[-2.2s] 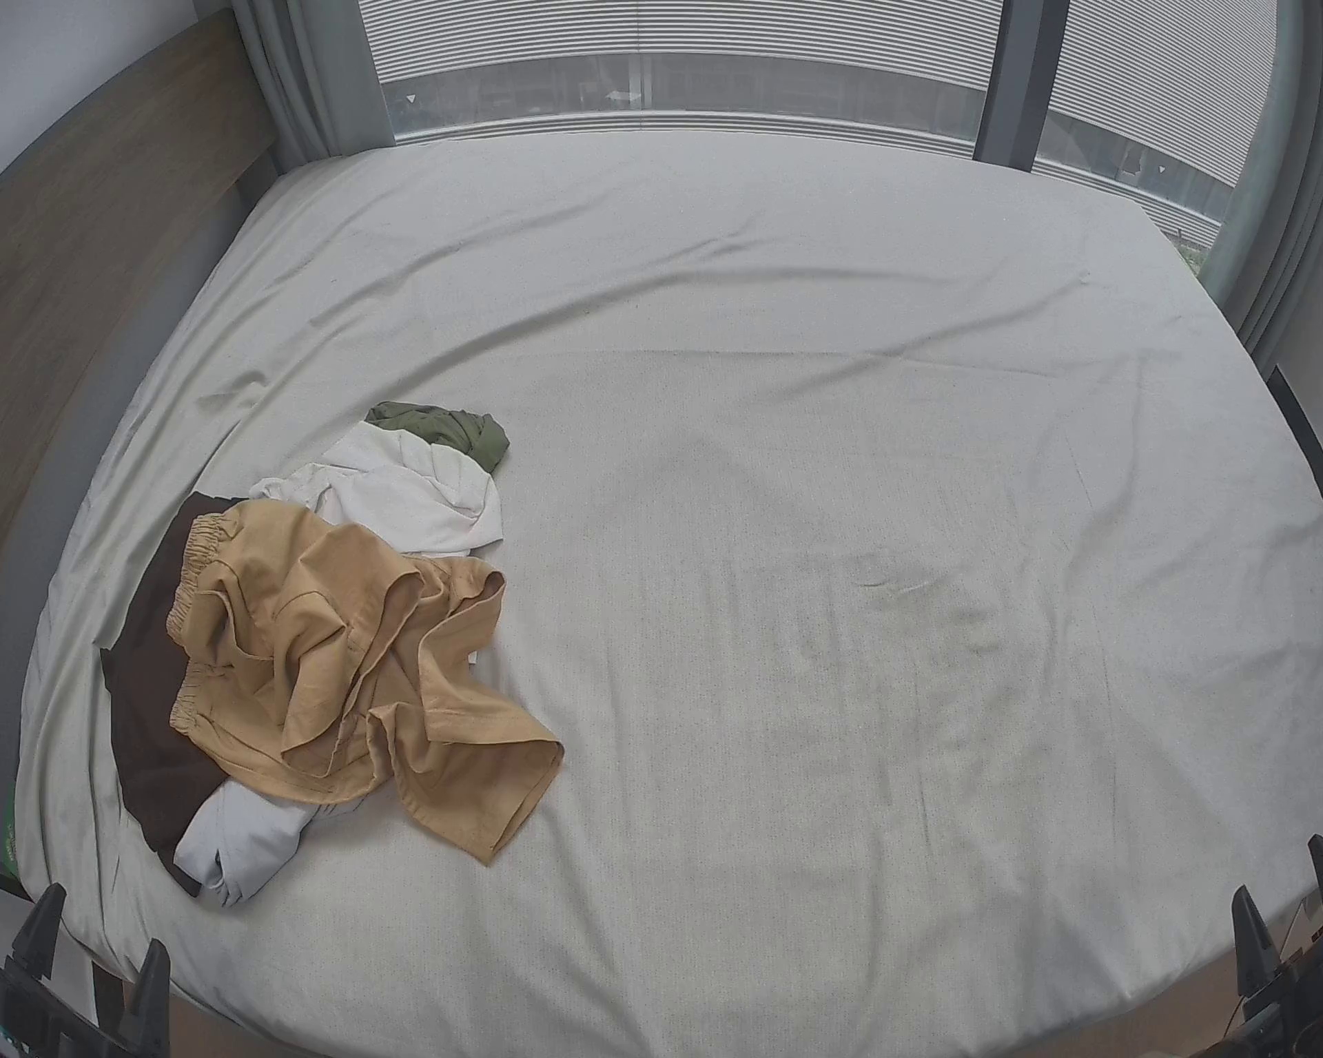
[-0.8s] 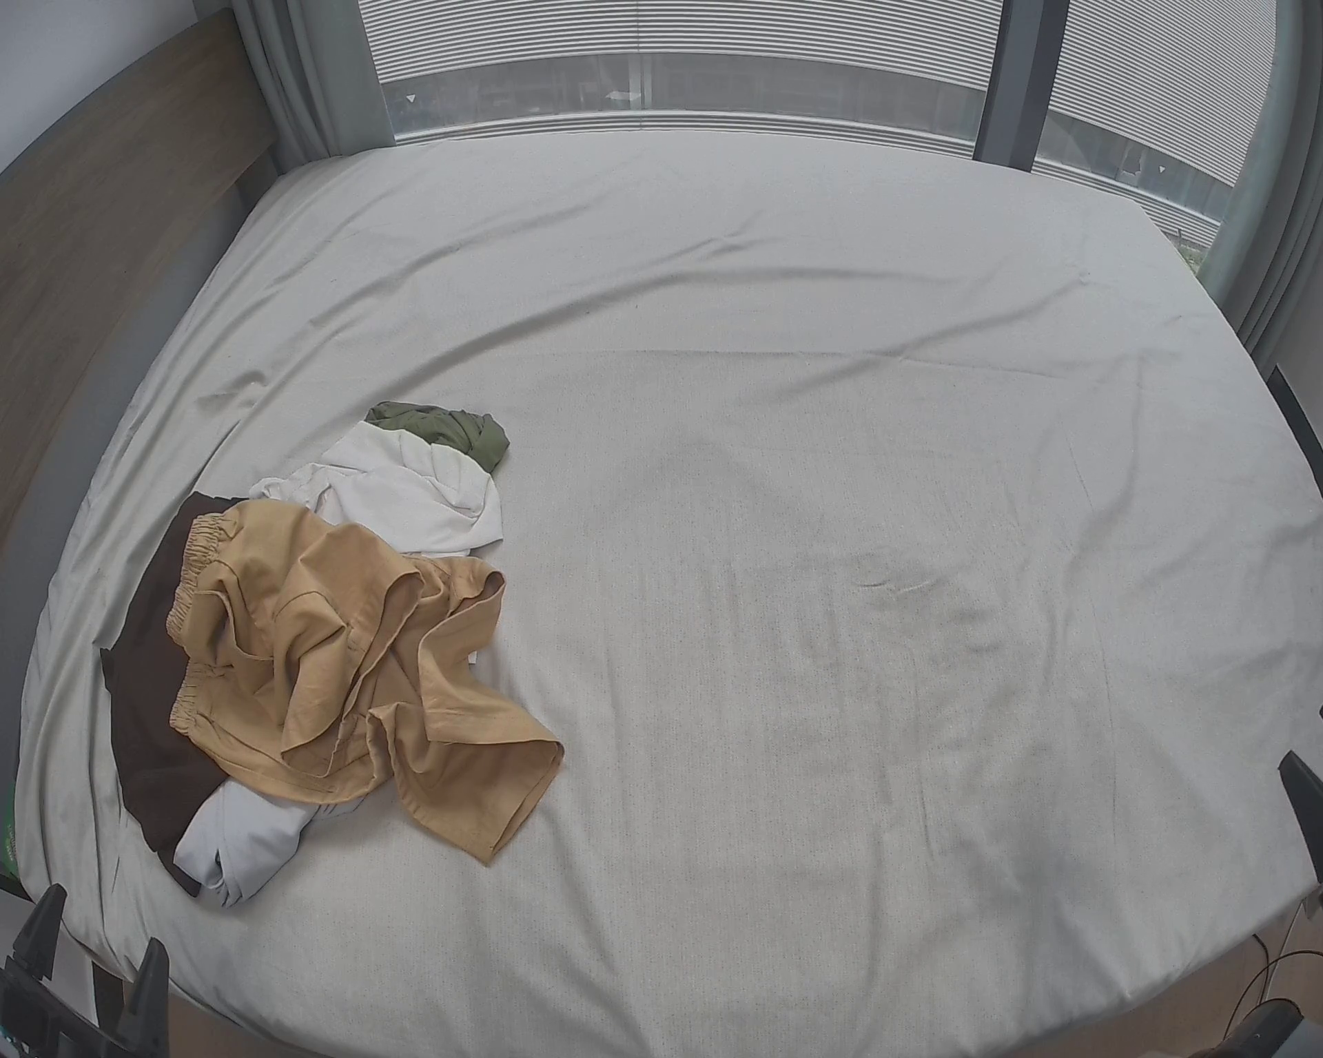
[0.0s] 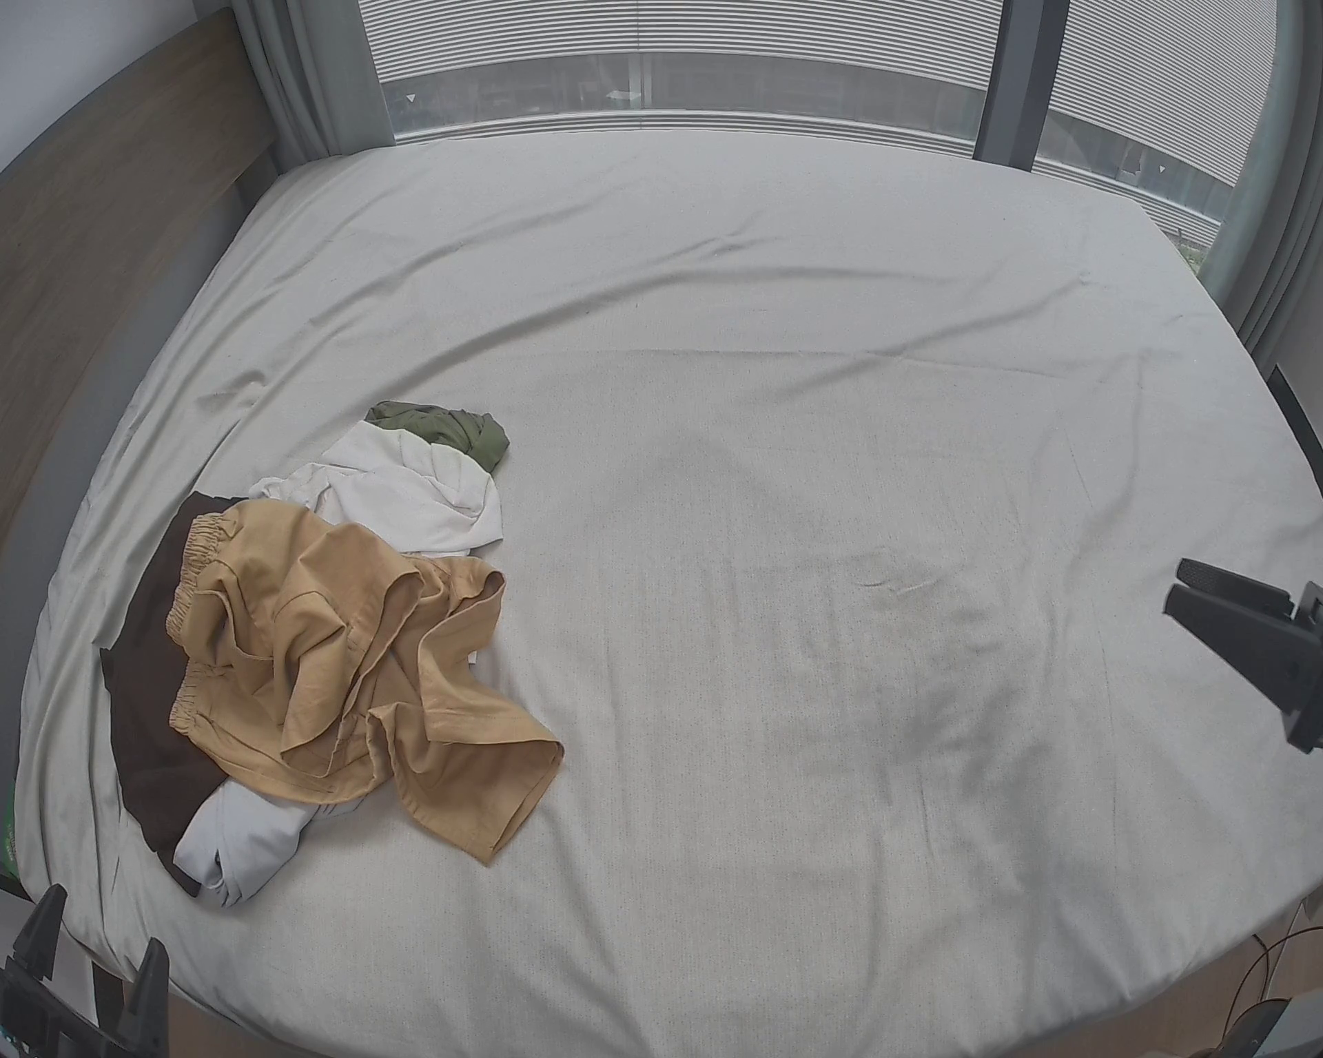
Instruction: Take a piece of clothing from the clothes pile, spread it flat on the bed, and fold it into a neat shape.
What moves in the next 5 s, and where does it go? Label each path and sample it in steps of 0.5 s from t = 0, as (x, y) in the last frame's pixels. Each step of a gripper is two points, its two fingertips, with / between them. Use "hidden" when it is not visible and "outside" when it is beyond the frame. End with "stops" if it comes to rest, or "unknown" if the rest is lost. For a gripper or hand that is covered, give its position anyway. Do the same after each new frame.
robot's right gripper: (1168, 577)/(1179, 552) (994, 581)/(1039, 555) (827, 621)/(903, 586) (694, 667)/(787, 626) (611, 707)/(708, 664) (560, 768)/(654, 723) (508, 802)/(599, 758) (489, 794)/(577, 756) (481, 781)/(568, 746) (462, 768)/(546, 737) (516, 768)/(522, 766)

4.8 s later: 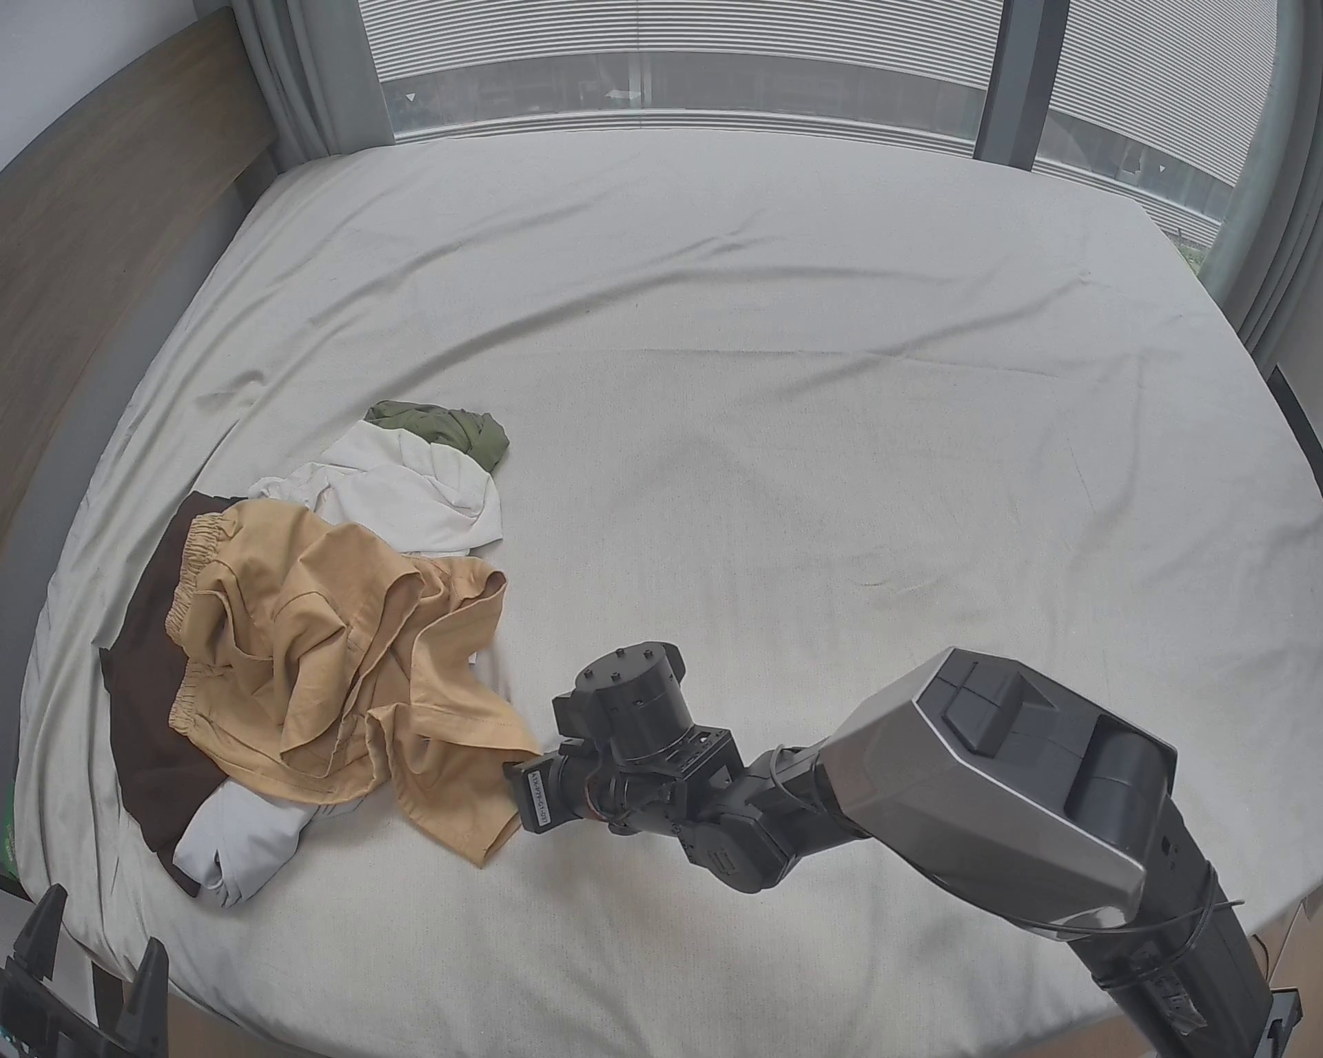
tan shorts: (354, 672) (369, 678) (380, 685) (391, 691) (396, 694) (395, 694) (394, 694) (404, 703) (441, 724) (488, 744) (509, 753)
robot's right gripper: (511, 761)/(518, 759) (543, 790)/(548, 788) (617, 791)/(622, 789) (667, 782)/(672, 780) (666, 786)/(698, 776) (577, 801)/(675, 766) (583, 810)/(614, 798) (628, 804)/(634, 802) (698, 811)/(704, 809) (771, 816)/(776, 814) (829, 827)/(834, 825)

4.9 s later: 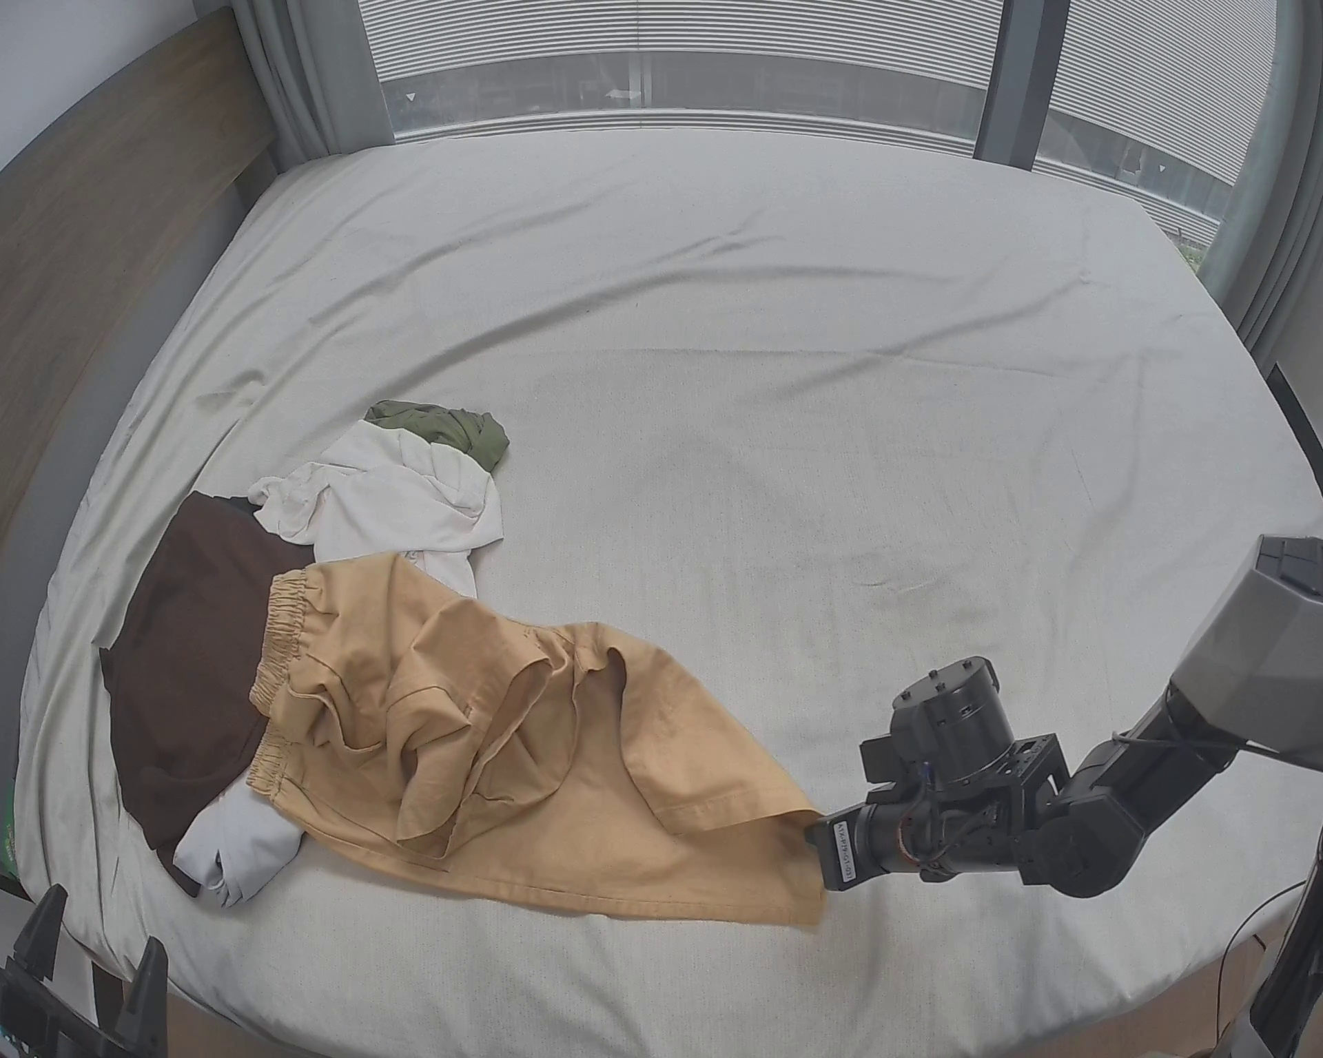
tan shorts: (506, 752) (519, 756) (519, 756) (519, 758) (554, 770) (604, 787) (655, 805) (680, 812) stops
robot's left gripper: (63, 887)/(153, 939) (63, 886)/(153, 940) (63, 886)/(153, 939) (63, 887)/(153, 939) (63, 886)/(153, 939) (62, 886)/(153, 939) (62, 886)/(153, 940) (62, 886)/(153, 940) (62, 886)/(156, 942) (16, 843)/(102, 909) (56, 776)/(79, 858)
robot's right gripper: (816, 826)/(821, 825) (846, 822)/(851, 820) (783, 843)/(871, 811) (753, 853)/(791, 837) (822, 848)/(827, 846) (899, 852)/(904, 850) (957, 858)/(961, 856) (968, 843)/(975, 841) (876, 794)/(964, 758) (795, 794)/(876, 735) (759, 812)/(832, 754)

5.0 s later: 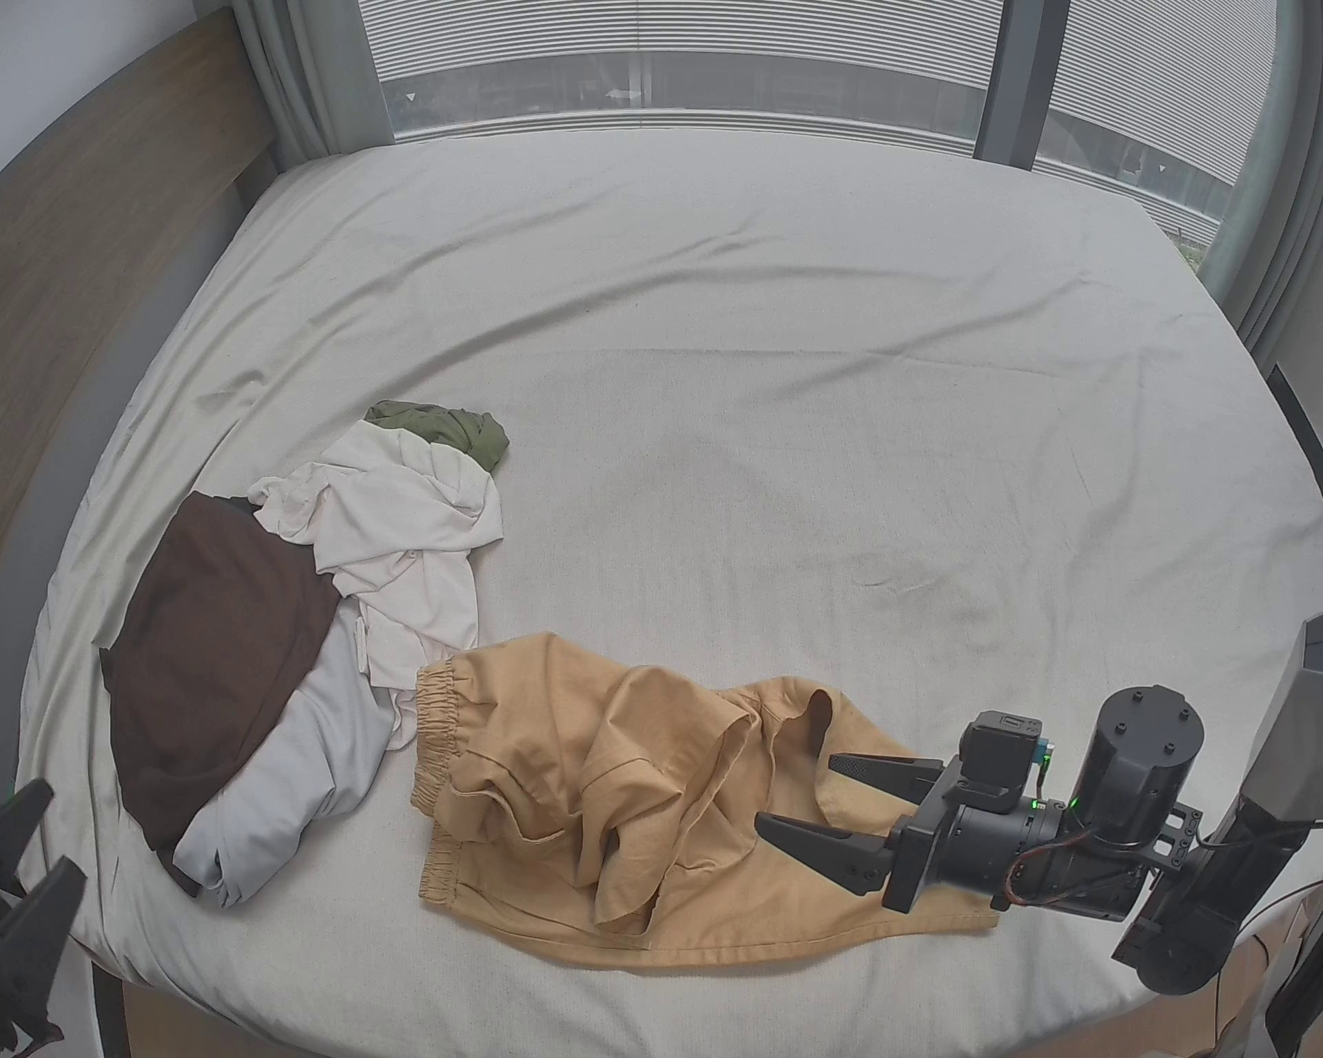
robot's left gripper: (56, 776)/(79, 858) (207, 661)/(242, 700) (278, 695)/(333, 724) (319, 732)/(376, 749) (363, 743)/(421, 758) (391, 728)/(448, 742) (419, 745)/(473, 752) (446, 738)/(495, 734) (475, 729)/(511, 717) (488, 757)/(534, 762) (516, 775)/(547, 779)
robot's right gripper: (759, 812)/(832, 754) (714, 826)/(791, 770) (651, 849)/(734, 792) (650, 858)/(733, 802) (655, 864)/(737, 808) (659, 864)/(740, 807) (657, 866)/(739, 810) stops

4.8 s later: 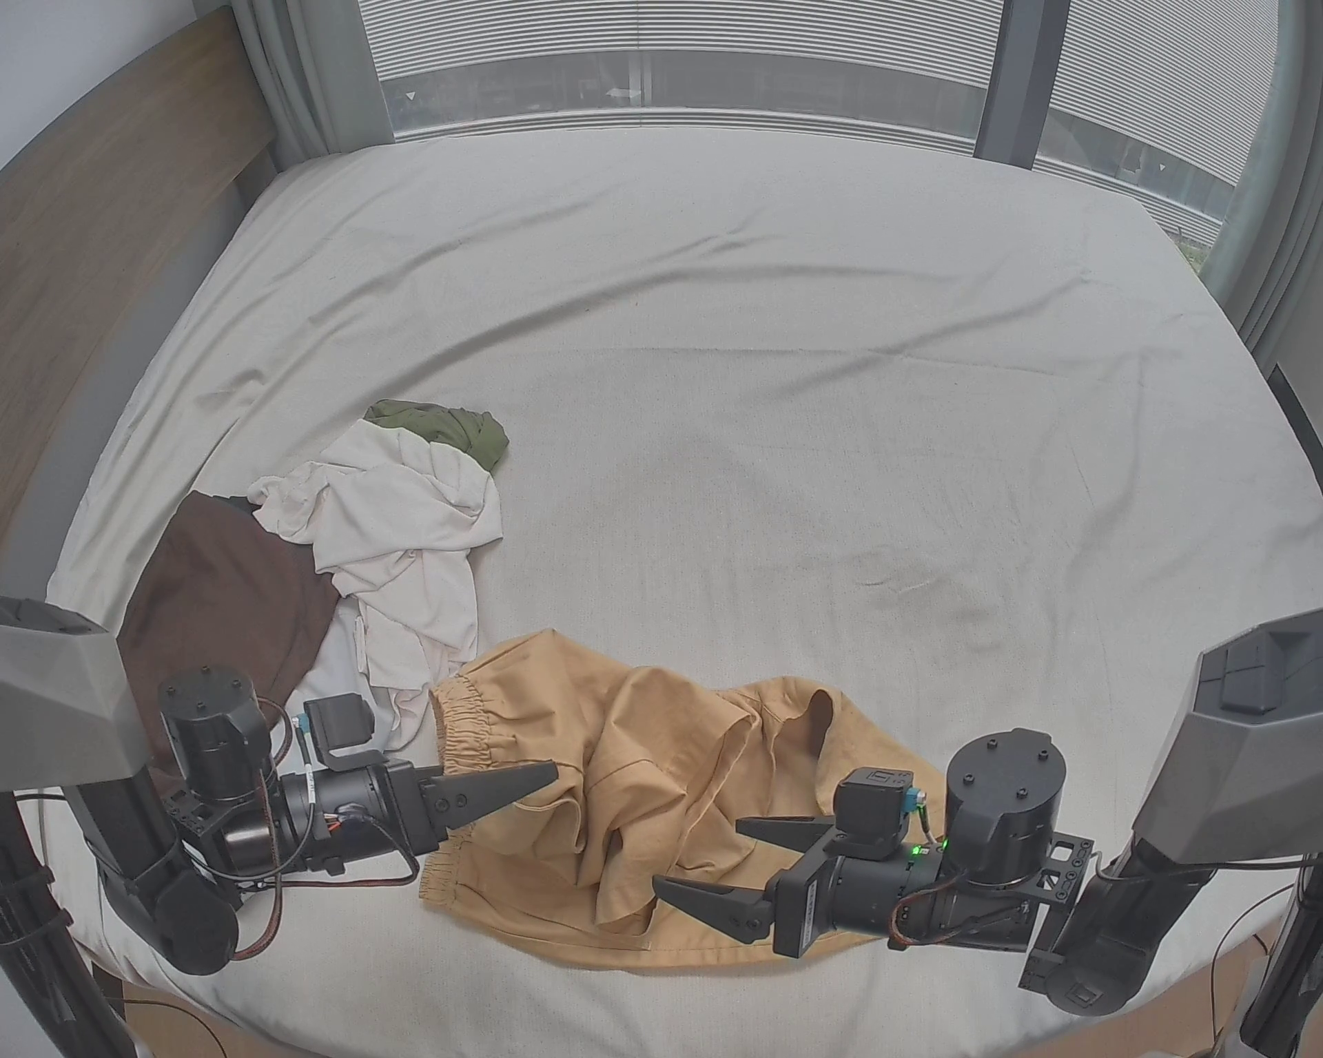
robot's left gripper: (506, 767)/(554, 773) (522, 767)/(525, 767) (499, 728)/(502, 728) (430, 659)/(432, 659) (430, 663)/(432, 662) (433, 670)/(435, 669) stops
robot's right gripper: (656, 874)/(739, 818) (653, 871)/(736, 815) (641, 848)/(725, 794) (616, 808)/(705, 765) (704, 760)/(708, 758) (725, 713)/(729, 711) (609, 741)/(616, 738) (605, 761)/(700, 730) (666, 726)/(756, 720) (637, 734)/(728, 732) (611, 717)/(699, 729)

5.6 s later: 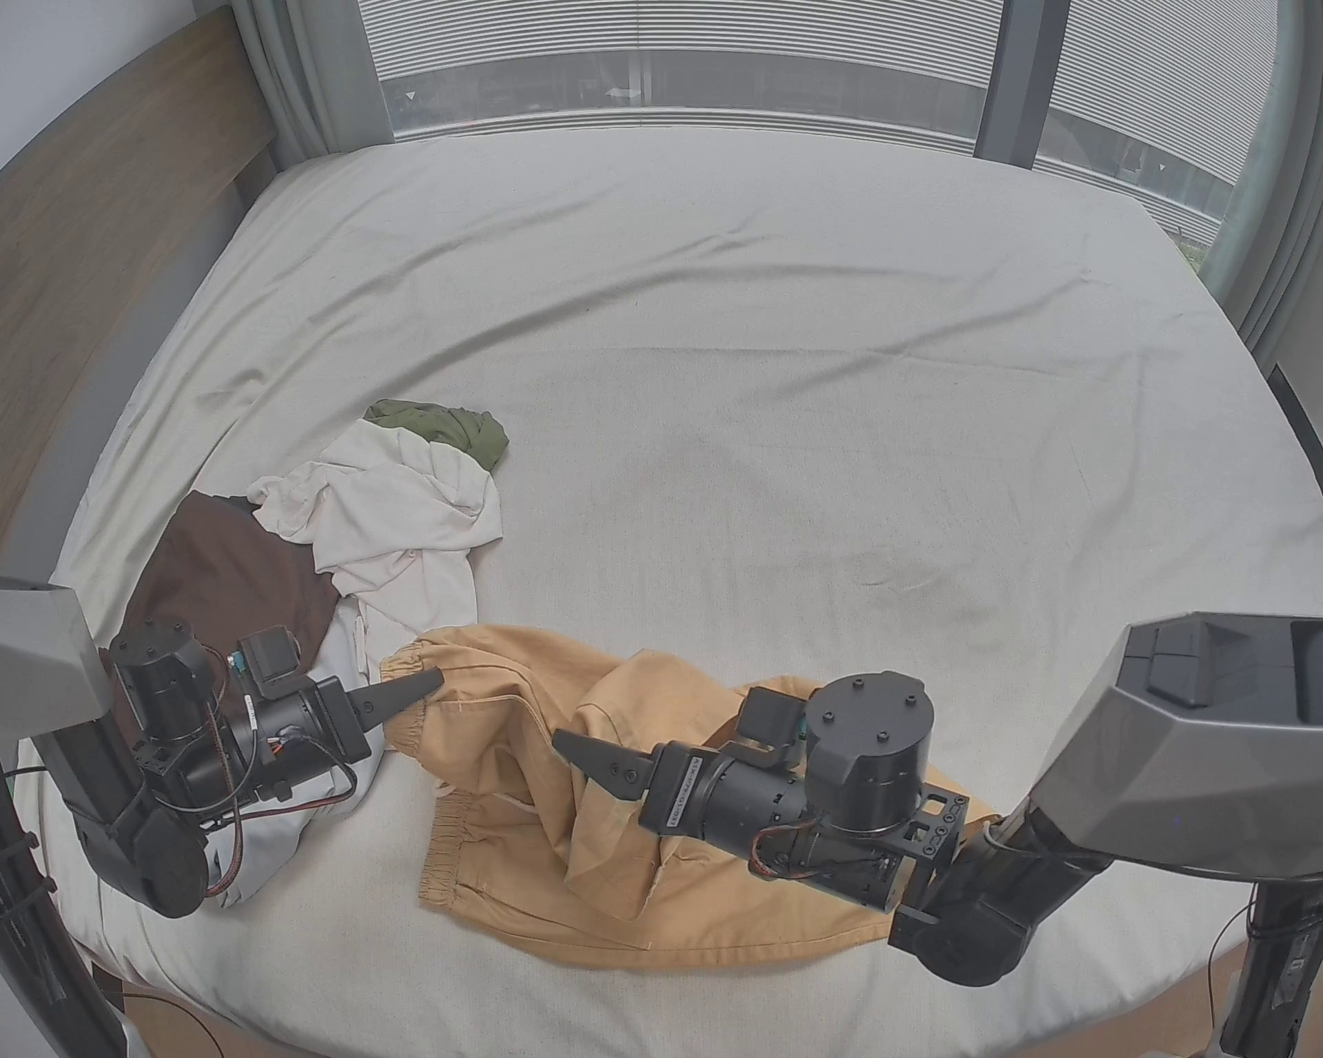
tan shorts: (674, 804) (674, 804) (674, 804) (674, 804) (676, 799) (674, 768) (685, 742) (693, 729) (700, 686) (711, 661) (719, 649)
robot's left gripper: (435, 675)/(437, 675) (437, 678)/(440, 678) (437, 679)/(439, 678) (439, 684)/(441, 683) (439, 667)/(441, 667) (400, 560)/(402, 559) (380, 527)/(381, 526) (390, 524)/(392, 523) (362, 491)/(363, 490) (354, 493)/(356, 492) (360, 515)/(361, 514)
robot's right gripper: (558, 727)/(646, 746) (593, 675)/(675, 708) (542, 724)/(630, 741) (580, 718)/(589, 720) (651, 649)/(655, 650) (843, 539)/(845, 540) (955, 496)/(956, 497) (980, 474)/(980, 475) (1036, 421)/(1036, 423) (1072, 382)/(1072, 384) (1083, 377)/(1082, 379)

